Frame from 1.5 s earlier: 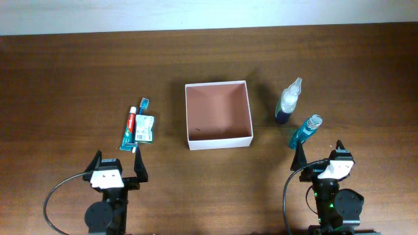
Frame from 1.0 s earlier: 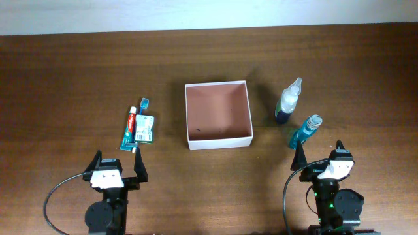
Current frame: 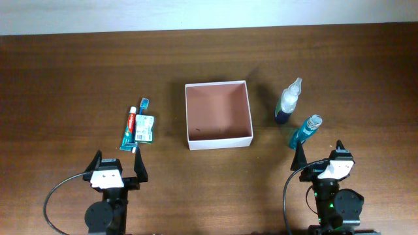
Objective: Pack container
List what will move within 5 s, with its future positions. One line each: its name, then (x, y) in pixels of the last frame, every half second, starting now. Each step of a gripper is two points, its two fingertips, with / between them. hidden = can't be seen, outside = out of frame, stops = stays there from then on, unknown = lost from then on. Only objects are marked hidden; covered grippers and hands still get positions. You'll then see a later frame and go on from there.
robot's right gripper: (299, 141)/(333, 142) (299, 141)/(333, 142) (299, 141)/(333, 142) (299, 141)/(333, 142) (299, 141)/(333, 142) (299, 141)/(333, 142) (309, 137)/(347, 136) (317, 122)/(357, 124) (301, 118)/(337, 120) (300, 121)/(318, 122) (305, 117)/(323, 119)

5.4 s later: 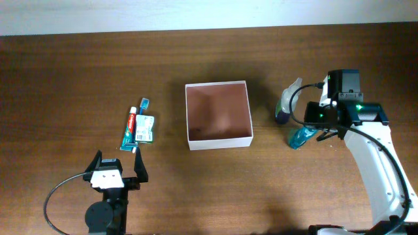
teal mouthwash bottle: (304, 132) (304, 132) (304, 132) (304, 132) (304, 132) (304, 132) (305, 131) (310, 128) (284, 119) (255, 110) (237, 95)
robot's right gripper: (308, 117)/(320, 119) (308, 117)/(320, 119) (307, 120)/(319, 123) (306, 122)/(318, 125) (305, 121)/(319, 124) (307, 122)/(316, 124) (308, 122)/(315, 124) (313, 118)/(320, 120) (289, 110)/(294, 110) (259, 102)/(264, 101) (236, 91)/(241, 88)

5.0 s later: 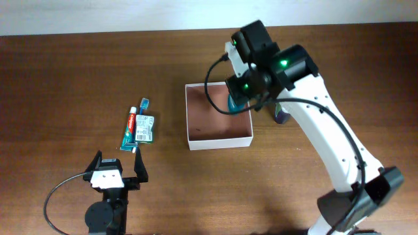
robot's right gripper: (236, 91)/(241, 88) (232, 84)/(237, 81) (233, 85)/(237, 82) (232, 87)/(237, 84) (238, 84)/(243, 81) (236, 84)/(241, 82) (235, 84)/(239, 82) (235, 86)/(240, 83) (235, 86)/(239, 83) (234, 86)/(238, 83) (229, 91)/(244, 80)

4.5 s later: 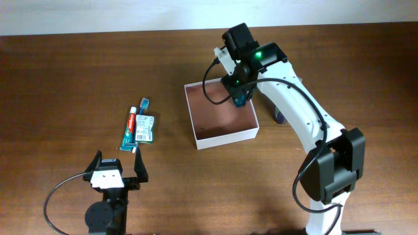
robot's right gripper: (234, 86)/(238, 83) (229, 91)/(244, 80) (228, 94)/(246, 81) (236, 90)/(255, 79) (238, 91)/(258, 82) (241, 91)/(251, 88) (249, 97)/(249, 97) (241, 102)/(241, 102) (221, 98)/(221, 98) (223, 105)/(224, 105) (228, 101)/(228, 101)

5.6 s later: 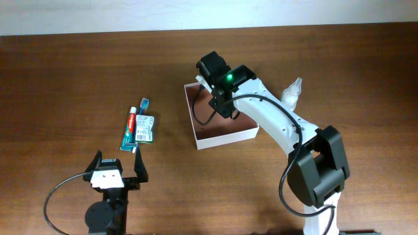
robot's right gripper: (230, 101)/(230, 101) (232, 100)/(232, 100) (235, 97)/(235, 97) (237, 96)/(237, 96) (233, 99)/(233, 99) (226, 124)/(226, 123) (207, 131)/(207, 131) (209, 117)/(210, 117) (279, 112)/(279, 112) (272, 118)/(272, 118) (268, 117)/(268, 117)

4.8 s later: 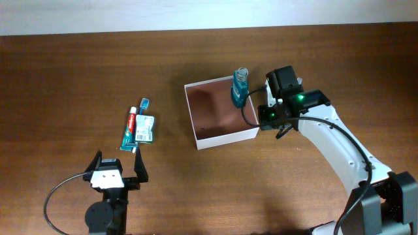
robot's right gripper: (268, 119)/(268, 119) (267, 118)/(267, 118) (265, 120)/(265, 120) (261, 121)/(261, 121) (260, 121)/(260, 121) (259, 125)/(259, 125) (255, 126)/(255, 126) (263, 113)/(263, 113) (285, 81)/(310, 83) (291, 83)/(315, 88) (287, 85)/(306, 91)

